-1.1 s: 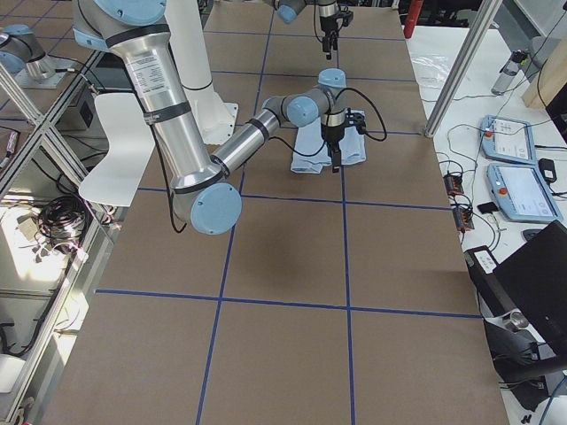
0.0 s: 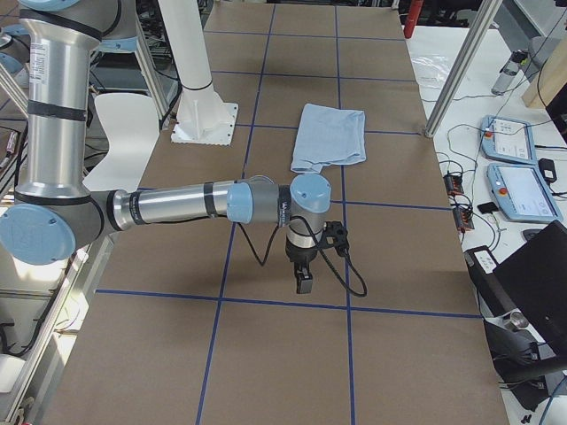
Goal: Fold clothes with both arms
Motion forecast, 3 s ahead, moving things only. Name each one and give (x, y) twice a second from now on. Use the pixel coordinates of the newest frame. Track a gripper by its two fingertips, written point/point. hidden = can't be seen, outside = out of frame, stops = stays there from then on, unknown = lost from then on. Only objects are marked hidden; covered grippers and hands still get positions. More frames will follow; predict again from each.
robot's right gripper: (294, 262)/(301, 290) (288, 266)/(292, 296) (287, 265)/(291, 294) (280, 270)/(282, 302) stops

